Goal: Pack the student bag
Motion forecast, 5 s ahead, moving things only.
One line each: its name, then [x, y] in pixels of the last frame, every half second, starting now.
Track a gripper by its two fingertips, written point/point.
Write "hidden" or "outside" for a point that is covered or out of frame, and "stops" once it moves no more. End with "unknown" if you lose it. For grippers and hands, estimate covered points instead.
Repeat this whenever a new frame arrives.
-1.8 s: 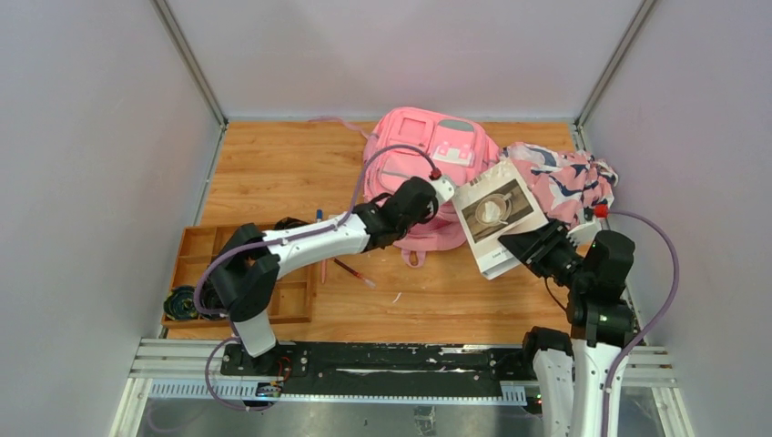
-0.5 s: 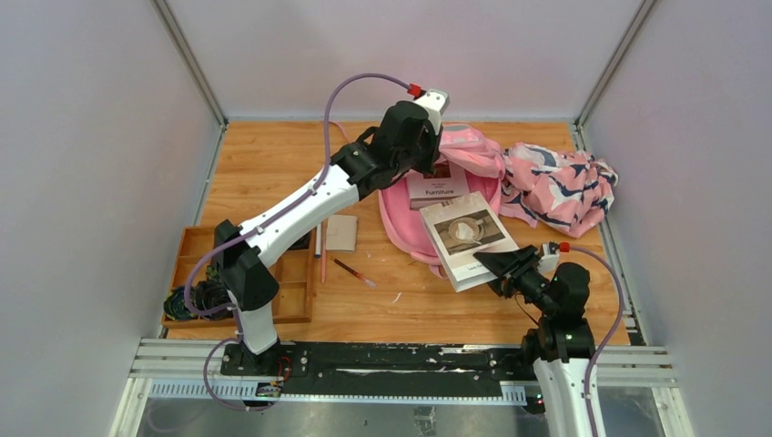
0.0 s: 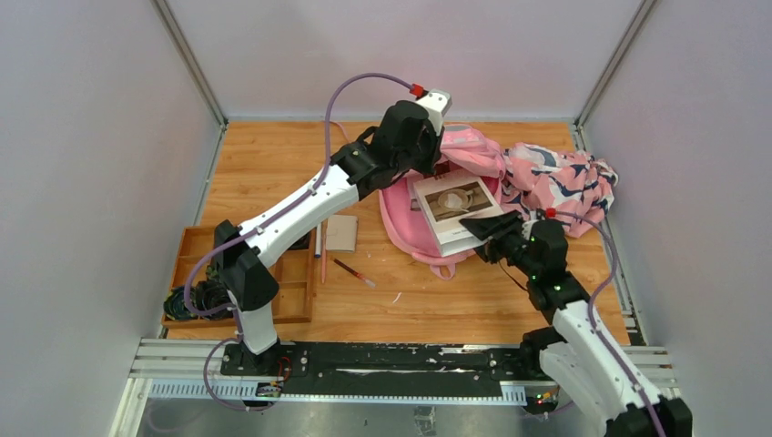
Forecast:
pink backpack: [440, 193] [445, 196] [446, 195] [445, 203] [447, 212] [454, 210] [462, 209] [461, 208] [460, 208] [461, 209] [463, 218]
book with coffee cup cover: [460, 214] [445, 193] [439, 190] [440, 197] [439, 208] [448, 216] hidden hidden hidden hidden hidden
white book with brown picture: [437, 183] hidden [440, 202] [441, 210] [440, 217] hidden hidden hidden hidden hidden hidden
robot's left gripper: [441, 154]/[441, 154] [445, 160]/[445, 160] [442, 169]/[442, 169] [444, 172]/[444, 172] [449, 172]/[449, 172] [458, 176]/[458, 176] [455, 218]/[466, 226] [370, 165]/[402, 168] [341, 203]/[373, 198] [308, 214]/[340, 207] [347, 218]/[375, 221]
robot's right gripper: [462, 221]/[463, 232] [441, 189]/[445, 200] [434, 170]/[438, 181] [436, 183]/[448, 208] [449, 213]/[467, 232] [451, 266]/[473, 274] [484, 253]/[513, 257] [483, 257]/[509, 260] [408, 265]/[438, 250] [407, 250]/[420, 242] [435, 247]/[435, 247]

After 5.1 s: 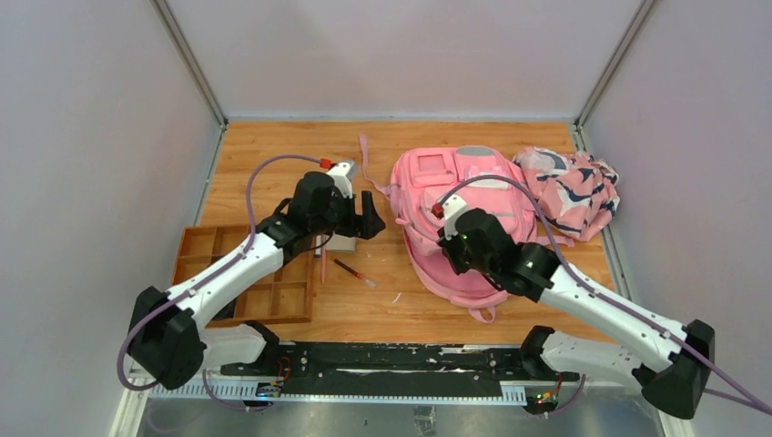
robot's left gripper: [361, 220]/[384, 224] [384, 230]/[403, 234] [390, 225]/[403, 226] [404, 223]/[404, 223] [401, 220]/[401, 220] [402, 223]/[410, 223] [392, 222]/[404, 221] [403, 232]/[407, 229] [408, 233]/[411, 228] [410, 235]/[416, 227] [414, 229]/[414, 229]
robot's right gripper: [444, 249]/[444, 249] [450, 258]/[450, 258] [449, 260]/[449, 260] [455, 264]/[455, 264] [463, 268]/[463, 268] stops

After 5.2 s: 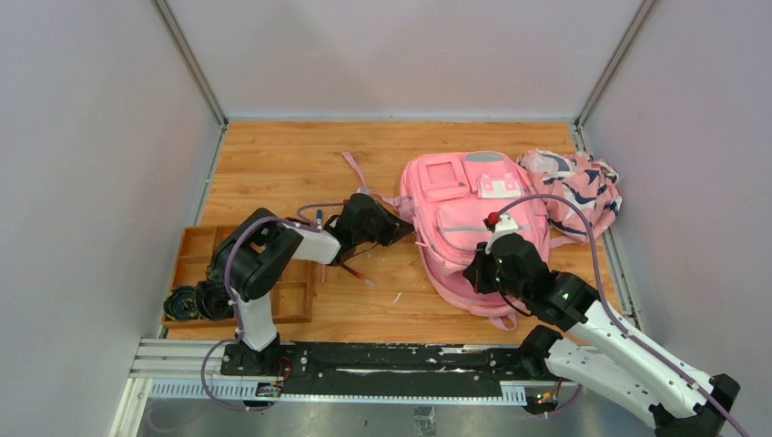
robot's left gripper: [415, 227]/[415, 227] [420, 232]/[422, 229] [400, 239]/[403, 233] [411, 232]/[413, 225] [409, 236]/[410, 227] [412, 234]/[413, 226] [415, 233]/[416, 226] [415, 233]/[416, 224] [416, 229]/[417, 226] [418, 227]/[418, 226] [427, 241]/[429, 230]

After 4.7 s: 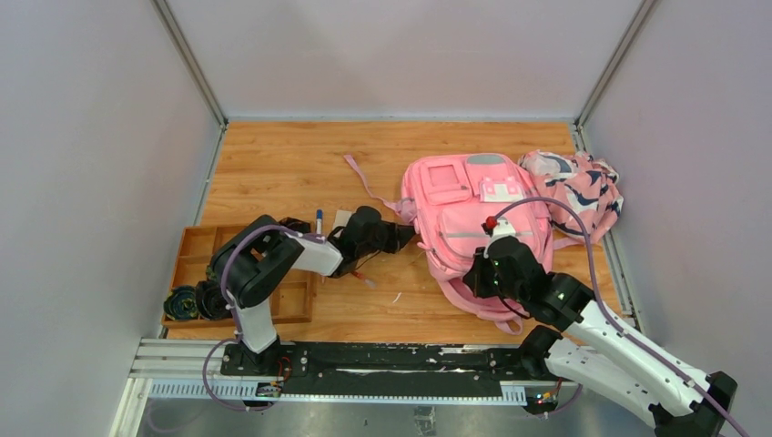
robot's left gripper: [418, 230]/[418, 229] [424, 245]/[426, 236] [406, 248]/[409, 241] [410, 244]/[413, 238] [410, 245]/[412, 238] [408, 239]/[410, 232] [414, 236]/[415, 229] [422, 233]/[422, 231] [423, 238]/[425, 234] [424, 245]/[425, 243] [415, 252]/[416, 251]

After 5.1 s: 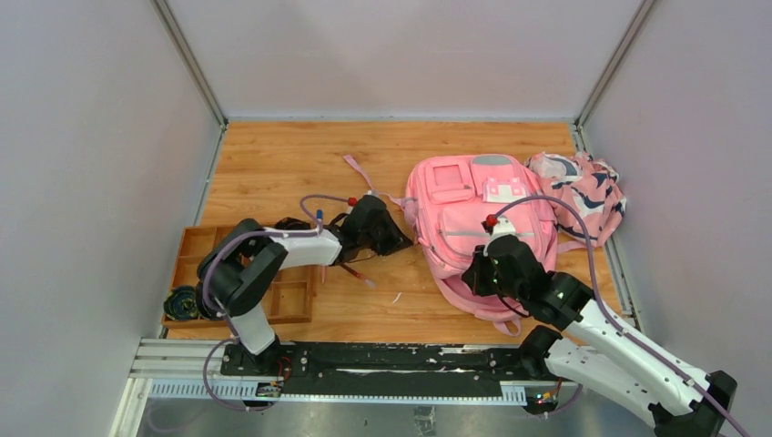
pink backpack: [481, 235] [481, 235] [481, 235] [481, 235] [481, 235] [481, 235] [479, 235] [471, 241] [459, 223] [424, 202] [415, 199]
robot's left gripper: [409, 244]/[412, 243] [393, 227]/[406, 232] [404, 240]/[415, 250] [410, 232]/[420, 242] [416, 234]/[416, 235] [427, 264]/[428, 265] [450, 297]/[450, 298] [447, 300]/[447, 300] [428, 276]/[428, 276] [424, 262]/[424, 262] [426, 254]/[435, 262]
robot's right gripper: [464, 275]/[464, 275] [465, 276]/[465, 276] [467, 275]/[467, 275] [469, 275]/[469, 275] [469, 275]/[469, 275] [468, 278]/[468, 278] [465, 278]/[466, 278] [493, 259]/[513, 260] [499, 259]/[512, 261] [459, 219]/[471, 220] [468, 255]/[488, 255]

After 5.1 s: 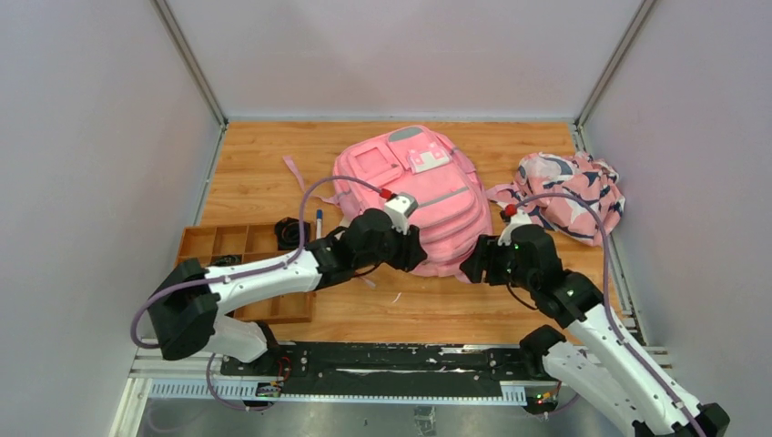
robot's left gripper: [415, 248]/[426, 254] [364, 251]/[387, 248] [370, 256]/[392, 248] [384, 257]/[400, 251] [397, 246]/[397, 246] [367, 230]/[367, 230] [363, 226]/[378, 225] [364, 246]/[378, 244] [363, 250]/[377, 248] [369, 247]/[388, 240] [383, 239]/[383, 239]
robot's right gripper: [460, 266]/[479, 265] [429, 281]/[449, 277] [417, 271]/[432, 269] [423, 263]/[423, 263] [433, 268]/[433, 268] [460, 274]/[460, 274] [428, 277]/[436, 274] [400, 262]/[411, 257] [408, 253]/[420, 248] [416, 248]/[416, 248] [415, 250]/[415, 250]

